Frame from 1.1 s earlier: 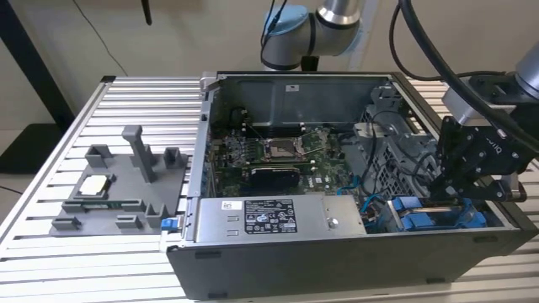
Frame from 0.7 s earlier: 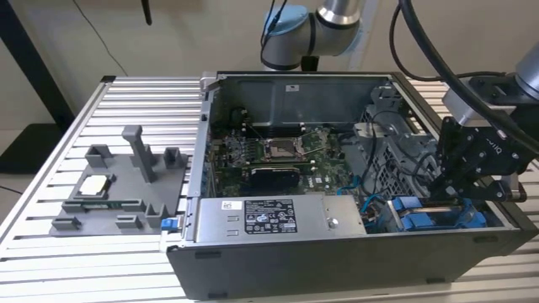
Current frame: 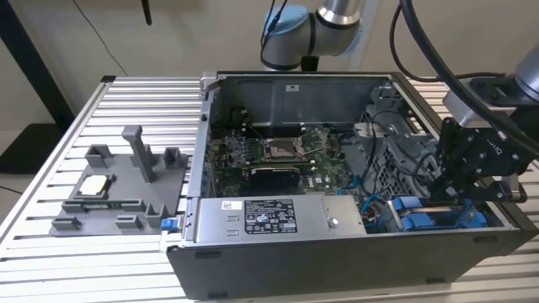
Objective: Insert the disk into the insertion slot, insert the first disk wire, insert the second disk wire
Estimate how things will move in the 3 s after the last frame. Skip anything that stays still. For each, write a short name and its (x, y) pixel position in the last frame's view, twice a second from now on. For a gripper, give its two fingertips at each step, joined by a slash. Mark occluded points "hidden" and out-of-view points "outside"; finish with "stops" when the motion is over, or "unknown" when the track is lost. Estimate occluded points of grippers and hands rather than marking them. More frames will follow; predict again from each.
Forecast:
gripper: (437, 192)/(439, 196) (436, 195)/(438, 199) (432, 193)/(437, 201) (435, 186)/(440, 195) (438, 182)/(442, 191) (443, 175)/(448, 184) (446, 168)/(451, 177)

